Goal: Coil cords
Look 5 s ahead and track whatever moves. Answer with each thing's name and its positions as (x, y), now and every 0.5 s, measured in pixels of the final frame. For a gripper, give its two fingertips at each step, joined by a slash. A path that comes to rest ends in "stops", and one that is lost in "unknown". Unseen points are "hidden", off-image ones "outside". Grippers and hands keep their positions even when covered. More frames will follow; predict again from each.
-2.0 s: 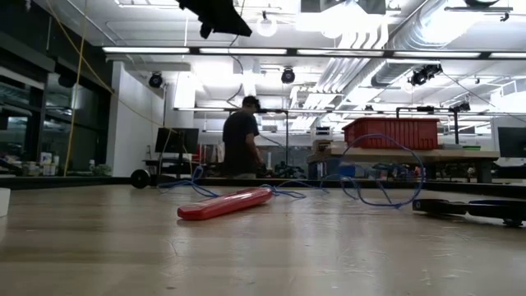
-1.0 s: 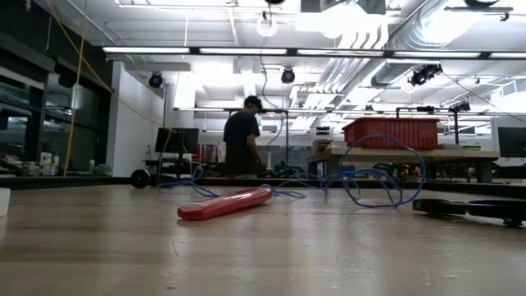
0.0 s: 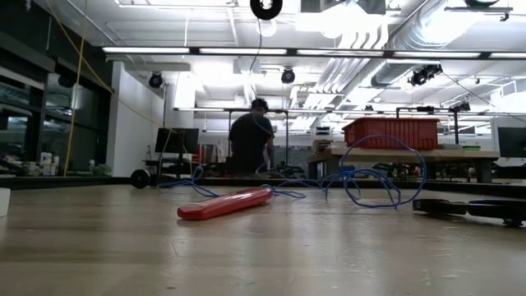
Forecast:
robot's left gripper: outside outside outside outside outside outside outside outside outside (239, 19)/(239, 19) outside

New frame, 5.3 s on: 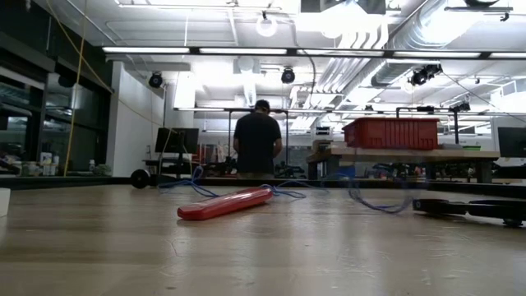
blue cord: (327, 169) (321, 179) (321, 181) (314, 174) (289, 173) (280, 173) (284, 174) (302, 174) (295, 174) stops
robot's left gripper: outside (261, 8)/(261, 8) (219, 20)/(219, 20) outside outside (188, 5)/(188, 5) (197, 31)/(197, 28) outside outside outside outside

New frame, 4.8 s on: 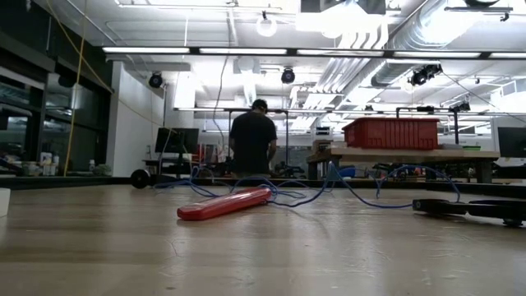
blue cord: (292, 174) (292, 174) (292, 174) (292, 174) (290, 175) (290, 176) (294, 180) (294, 171) (296, 169) (296, 169) (301, 169)
black spool: hidden hidden hidden hidden hidden (223, 4) (244, 8) hidden hidden hidden hidden
robot's left gripper: outside outside outside outside outside (219, 0)/(219, 0) outside outside outside outside outside
robot's right gripper: outside outside outside outside (253, 10)/(254, 21) (303, 55)/(301, 68) (296, 66)/(300, 82) (247, 16)/(250, 31) (231, 12)/(233, 28) (229, 25)/(230, 31) outside

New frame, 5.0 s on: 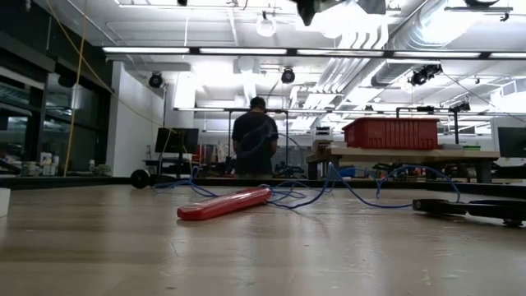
blue cord: (301, 169) (311, 167) (310, 168) (308, 167) (305, 168) (297, 172) stops
robot's right gripper: outside outside outside outside outside outside outside/(232, 3) outside/(228, 11) (218, 1)/(224, 11) (218, 0)/(224, 10) (219, 1)/(221, 4)

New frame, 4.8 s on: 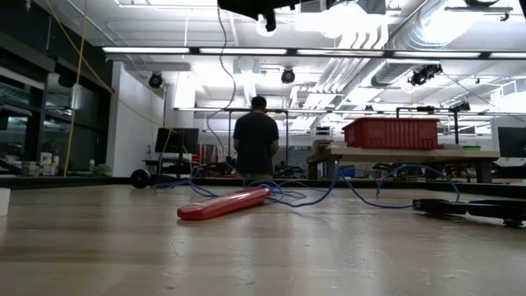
blue cord: (293, 173) (294, 173) (294, 173) (294, 173) (301, 172) (308, 170) (311, 169) (310, 169) (307, 169) stops
robot's right gripper: (220, 4)/(221, 6) outside/(225, 8) (216, 2)/(222, 12) (215, 1)/(221, 11) outside outside outside outside outside outside outside

